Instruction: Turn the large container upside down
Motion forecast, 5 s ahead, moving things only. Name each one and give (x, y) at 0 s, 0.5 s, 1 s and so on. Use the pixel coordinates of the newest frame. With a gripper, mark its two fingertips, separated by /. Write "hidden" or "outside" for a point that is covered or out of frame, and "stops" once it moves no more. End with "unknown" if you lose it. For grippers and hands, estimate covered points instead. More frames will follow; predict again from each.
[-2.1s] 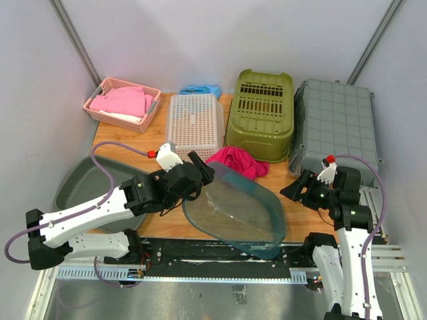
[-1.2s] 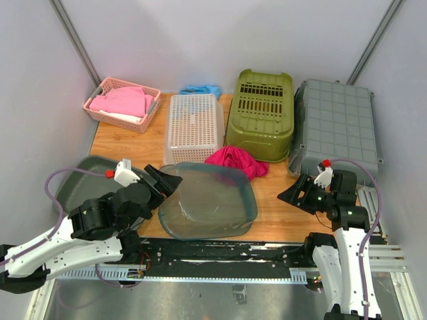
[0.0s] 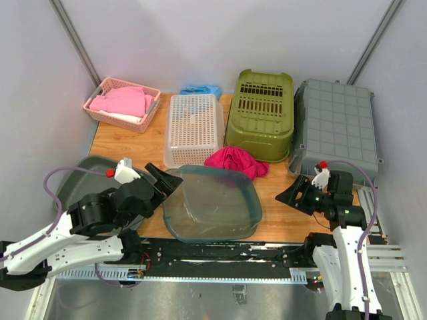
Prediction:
clear teal plastic tub: (212, 203) (210, 206) (211, 212) (215, 212) (233, 212) (251, 212) (269, 212) (286, 212) (301, 212) stops
dark grey plastic tub: (105, 194) (105, 194) (105, 194) (105, 194) (105, 194) (105, 194) (105, 194) (105, 194) (105, 194) (105, 194) (118, 194)
robot's left gripper: (165, 193)/(180, 178) (160, 191)/(168, 177) (165, 191)/(179, 178) (155, 196)/(177, 185) (180, 197)/(200, 190) (207, 200)/(225, 194) (217, 193)/(235, 190) (239, 192)/(257, 191) (260, 194)/(278, 199) (163, 176)/(185, 172) (153, 189)/(170, 182)
robot's right gripper: (277, 197)/(289, 203) (277, 197)/(289, 203) (277, 197)/(289, 203) (277, 197)/(289, 203) (277, 197)/(289, 203) (281, 194)/(294, 201) (286, 192)/(300, 199) (298, 181)/(313, 189) (306, 178)/(322, 187) (306, 175)/(322, 184) (303, 173)/(319, 181)

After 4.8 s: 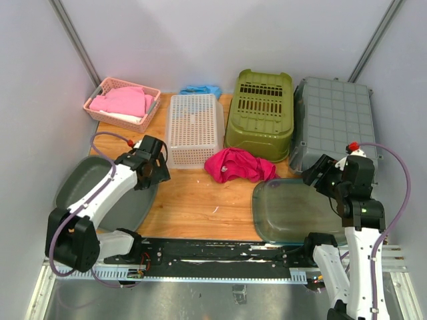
dark grey plastic tub: (105, 194) (144, 195) (150, 195) (153, 199) (208, 186) (222, 194) (223, 190) (214, 190) (204, 205) (202, 208) (202, 208)
robot's left gripper: (145, 186)/(164, 179) (193, 182)/(212, 177) (189, 195)/(209, 196) (201, 206)/(202, 206) (233, 180)/(233, 180) (229, 175)/(229, 175) (201, 167)/(201, 162) (175, 179)/(188, 169) (133, 170)/(157, 158) (143, 158)/(168, 150) (173, 136)/(197, 136)
robot's right gripper: (303, 173)/(319, 181) (302, 173)/(317, 181) (299, 174)/(313, 181) (298, 173)/(313, 181) (298, 172)/(313, 180) (298, 169)/(312, 177) (296, 170)/(311, 178) (295, 172)/(309, 179) (294, 172)/(309, 179) (295, 173)/(312, 181) (315, 145)/(336, 154)

